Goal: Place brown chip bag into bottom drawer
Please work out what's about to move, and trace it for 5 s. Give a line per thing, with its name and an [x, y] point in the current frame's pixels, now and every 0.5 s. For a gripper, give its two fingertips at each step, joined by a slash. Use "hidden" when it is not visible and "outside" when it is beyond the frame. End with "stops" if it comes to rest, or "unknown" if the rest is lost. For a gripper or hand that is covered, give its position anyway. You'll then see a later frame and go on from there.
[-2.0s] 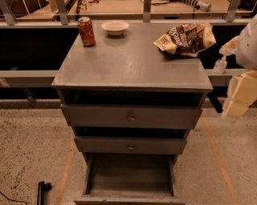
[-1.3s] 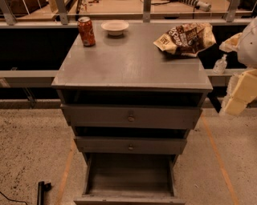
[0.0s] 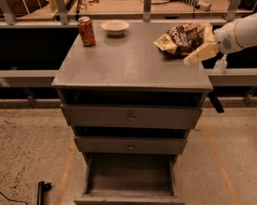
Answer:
brown chip bag: [186, 39] [186, 39] [186, 39] [186, 39] [185, 39] [180, 40] [172, 39] [168, 45] [163, 50] [160, 54] [158, 56]
robot gripper: [186, 62]/[204, 31] [183, 61]/[200, 32] [181, 54]/[196, 31] [179, 44]/[192, 30] [179, 41]/[189, 32] [180, 44]/[186, 36] [182, 47]/[183, 42] [179, 53]/[181, 47] [177, 58]/[178, 52] [175, 62]/[176, 56] [173, 64]/[175, 58]

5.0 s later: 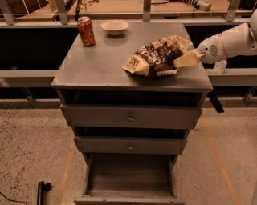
brown chip bag: [158, 56] [159, 68] [161, 102] [160, 141] [151, 154] [144, 157] [144, 155] [141, 160] [139, 163] [135, 166] [132, 172]
robot gripper: [173, 64]/[175, 58] [173, 75]/[174, 69] [172, 101]/[174, 94] [170, 133]/[171, 126] [159, 149]/[160, 143] [150, 154]/[151, 149] [149, 153]/[151, 148] [145, 158]/[146, 154] [143, 162]/[145, 158] [138, 164]/[140, 160] [133, 166]/[135, 163]

